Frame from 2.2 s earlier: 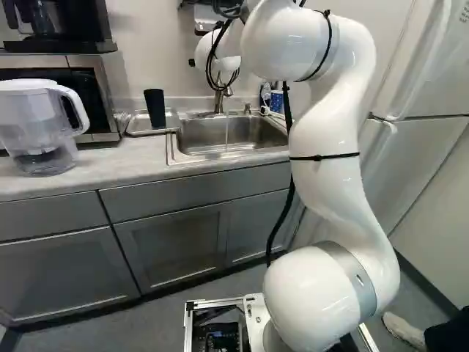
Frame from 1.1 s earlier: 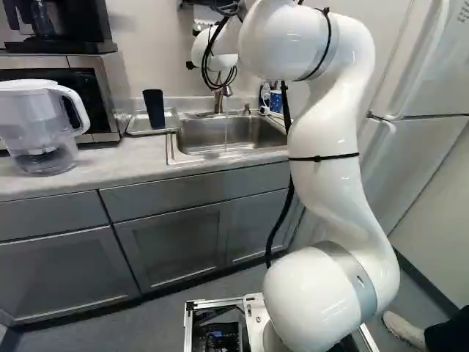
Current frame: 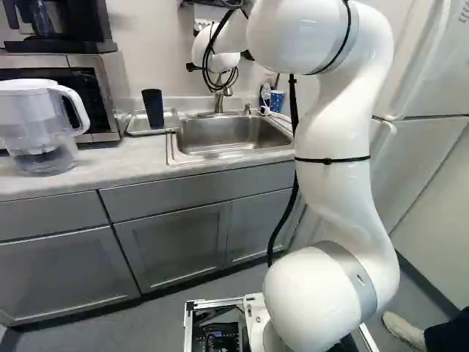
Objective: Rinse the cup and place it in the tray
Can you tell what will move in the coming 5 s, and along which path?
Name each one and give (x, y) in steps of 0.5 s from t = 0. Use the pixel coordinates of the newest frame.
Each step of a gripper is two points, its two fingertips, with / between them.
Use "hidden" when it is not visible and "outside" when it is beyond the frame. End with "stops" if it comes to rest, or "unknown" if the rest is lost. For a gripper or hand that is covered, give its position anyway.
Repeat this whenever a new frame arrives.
robot gripper: (202, 69)/(228, 68) (202, 67)/(229, 67) (205, 66)/(233, 65) (210, 69)/(239, 68) (216, 74)/(246, 73) (218, 86)/(249, 85) (218, 104)/(251, 103) (221, 117)/(254, 116) stops

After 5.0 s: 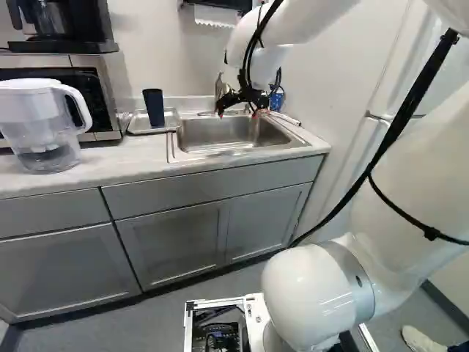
metal faucet handle: (219, 77) (221, 76) (231, 76) stops
robot gripper: (221, 117)/(254, 116) (221, 117)/(254, 116) (221, 117)/(254, 116) (221, 117)/(254, 116) (221, 117)/(254, 116) (221, 117)/(254, 116) (221, 118)/(254, 116) (221, 120)/(255, 118) (223, 125)/(258, 123) (227, 132)/(262, 129) (232, 140)/(268, 138)

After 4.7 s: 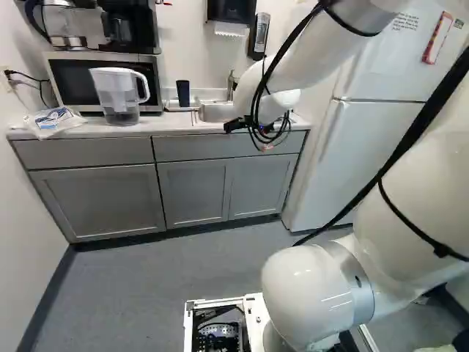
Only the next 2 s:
robot gripper: (229, 134)/(265, 132) (234, 144)/(271, 142) (238, 153)/(277, 150) (242, 159)/(283, 157) (243, 161)/(284, 160)

